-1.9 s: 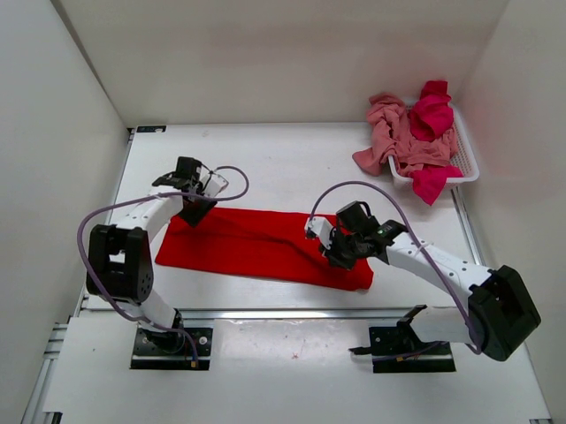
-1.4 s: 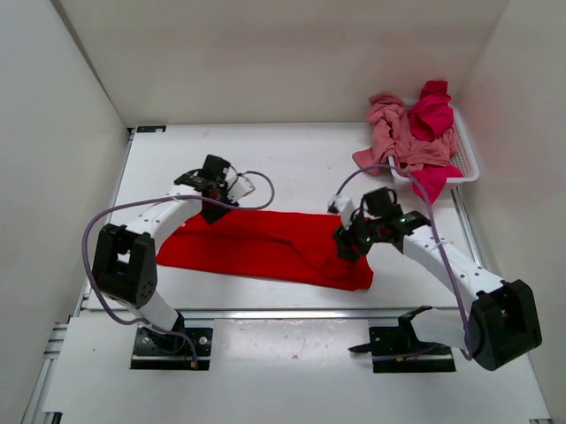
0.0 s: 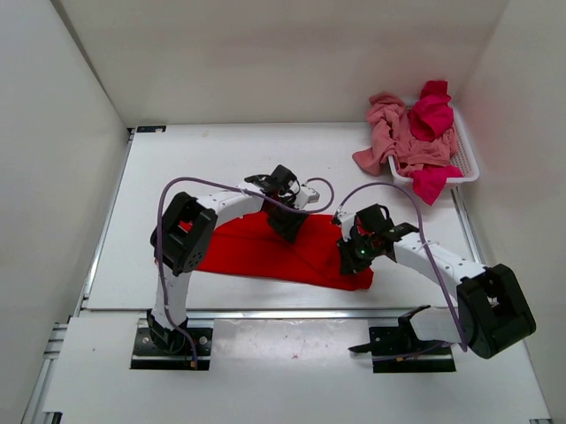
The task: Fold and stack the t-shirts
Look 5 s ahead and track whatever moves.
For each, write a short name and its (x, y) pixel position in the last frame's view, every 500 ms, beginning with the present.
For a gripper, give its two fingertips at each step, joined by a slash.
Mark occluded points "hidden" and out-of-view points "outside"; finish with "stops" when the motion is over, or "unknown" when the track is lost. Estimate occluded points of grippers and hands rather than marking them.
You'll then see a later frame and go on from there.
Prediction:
left gripper: (288, 242)/(293, 244) (279, 244)/(283, 245) (274, 244)/(278, 244) (271, 245)/(275, 246) (262, 254)/(266, 254) (259, 253)/(263, 254) (255, 251)/(259, 252) (247, 248)/(251, 249) (244, 248)/(249, 249) (241, 246)/(245, 247) (238, 245)/(242, 246)
right gripper: (342, 274)/(355, 273) (342, 276)/(355, 274) (344, 274)/(356, 272) (356, 262)/(365, 261) (356, 244)/(366, 246) (353, 263)/(364, 262) (341, 266)/(356, 266) (330, 261)/(343, 259) (323, 265)/(334, 263) (315, 257)/(328, 256) (322, 253)/(337, 252)

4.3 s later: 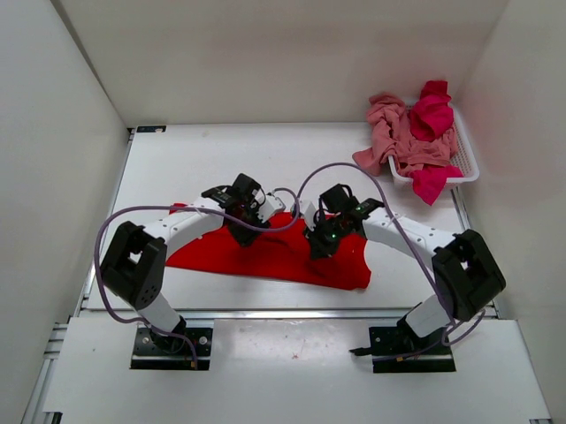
red t-shirt: (268, 246) (268, 246) (268, 246) (268, 246) (268, 246) (268, 246) (268, 246) (268, 246) (265, 239) (257, 232) (251, 231)
left gripper: (241, 246)/(246, 247) (238, 246)/(243, 246) (236, 245)/(240, 246) (239, 244)/(243, 244) (237, 240)/(241, 241) (235, 239)/(239, 240) (227, 232)/(233, 234) (185, 214)/(199, 217) (162, 221)/(172, 223) (153, 244)/(163, 245) (145, 255)/(160, 256)
right gripper: (312, 259)/(325, 257) (320, 255)/(334, 253) (327, 250)/(342, 249) (329, 261)/(341, 259) (339, 261)/(348, 259) (341, 259)/(360, 269) (353, 248)/(373, 252) (356, 238)/(376, 234) (348, 216)/(360, 216) (336, 193)/(345, 192) (332, 203)/(347, 205)

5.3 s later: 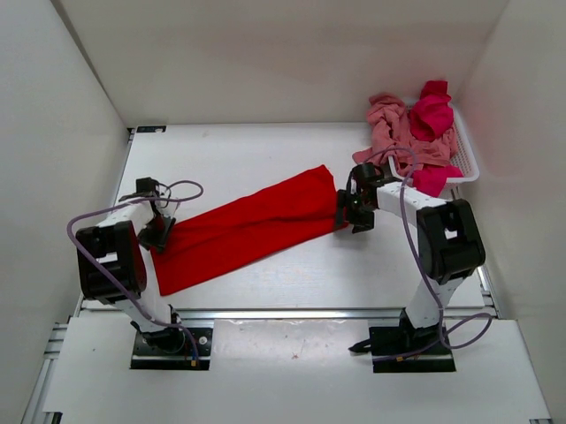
red t-shirt: (251, 231) (245, 216) (248, 209) (249, 208) (249, 208) (249, 208) (249, 208) (250, 208) (268, 208) (279, 210) (279, 210)
left gripper: (146, 253)/(161, 254) (146, 253)/(160, 257) (155, 251)/(169, 256) (155, 252)/(171, 255) (153, 252)/(171, 254) (155, 257)/(174, 258) (156, 258)/(175, 259) (156, 259)/(175, 260) (185, 252)/(200, 255) (226, 259)/(240, 260) (233, 276)/(257, 280)
right gripper: (337, 227)/(354, 232) (325, 173)/(331, 174) (307, 169)/(321, 170) (277, 213)/(296, 213) (244, 265)/(268, 262) (234, 278)/(257, 275) (237, 274)/(252, 273) (240, 270)/(248, 272) (291, 266)/(299, 266) (311, 258)/(323, 261) (294, 246)/(303, 263)

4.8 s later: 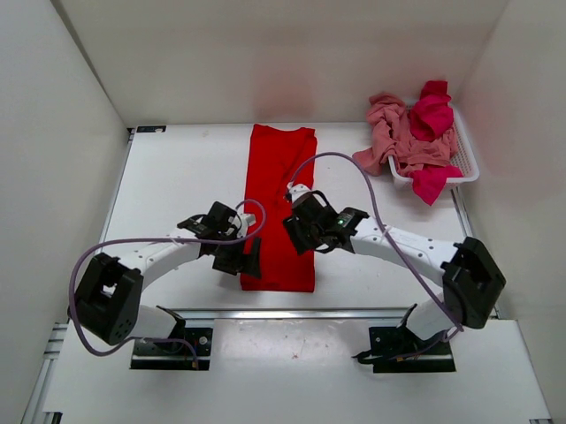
red t-shirt: (279, 210) (279, 210) (279, 210) (279, 210) (279, 211) (280, 207) (280, 196) (280, 184) stops
left gripper: (233, 275)/(259, 278) (233, 279)/(252, 283) (232, 277)/(250, 279) (238, 279)/(255, 283) (243, 281)/(252, 283) (247, 271)/(251, 272) (248, 242)/(253, 243) (250, 213)/(255, 214) (238, 196)/(248, 199) (225, 181)/(241, 184) (236, 196)/(251, 201)
right gripper: (290, 237)/(300, 254) (302, 266)/(312, 281) (307, 268)/(316, 283) (306, 275)/(314, 288) (307, 283)/(310, 291) (310, 271)/(313, 274) (308, 237)/(312, 239) (307, 203)/(311, 204) (306, 193)/(313, 194) (305, 185)/(315, 186) (306, 202)/(316, 201)

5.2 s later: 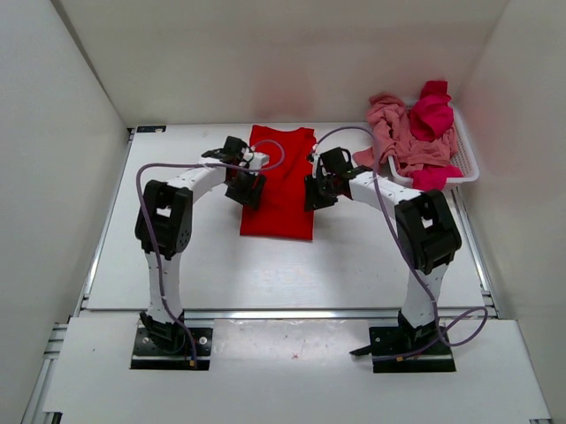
red t-shirt: (279, 184) (279, 184) (279, 184) (277, 190) (274, 198) (272, 203) (271, 200) (269, 197) stops
left gripper: (242, 204)/(256, 209) (235, 214)/(253, 218) (237, 227)/(252, 229) (244, 229)/(248, 230) (239, 225)/(244, 226) (236, 217)/(241, 218) (237, 200)/(241, 201) (232, 186)/(247, 186) (238, 183)/(254, 182) (250, 184)/(260, 184) (263, 178)/(268, 178)
right gripper: (306, 210)/(317, 208) (306, 222)/(317, 222) (306, 235)/(315, 235) (307, 231)/(311, 232) (307, 221)/(311, 222) (305, 208)/(309, 209) (298, 188)/(303, 189) (296, 180)/(307, 179) (303, 178)/(315, 176) (314, 177)/(324, 175) (319, 176)/(328, 175)

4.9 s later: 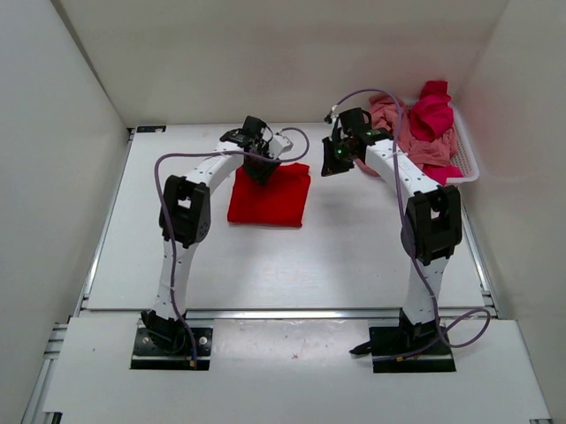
red t-shirt: (269, 195) (270, 188) (269, 186) (269, 187) (273, 194) (276, 200) (279, 204) (279, 202) (255, 189) (214, 174) (163, 160)
left gripper: (260, 185)/(264, 185) (259, 161)/(269, 162) (217, 166)/(238, 170) (227, 191)/(247, 195) (228, 195)/(248, 198) (229, 199)/(249, 200) (233, 201)/(249, 202) (242, 198)/(249, 199) (224, 181)/(228, 182) (189, 163)/(194, 163) (147, 149)/(153, 149)
right gripper: (322, 176)/(331, 175) (310, 177)/(321, 177) (294, 185)/(311, 185) (294, 193)/(304, 193) (298, 193)/(308, 193) (301, 193)/(313, 193) (305, 192)/(317, 191) (311, 185)/(323, 185) (315, 181)/(326, 179) (314, 178)/(324, 176) (310, 178)/(320, 175)

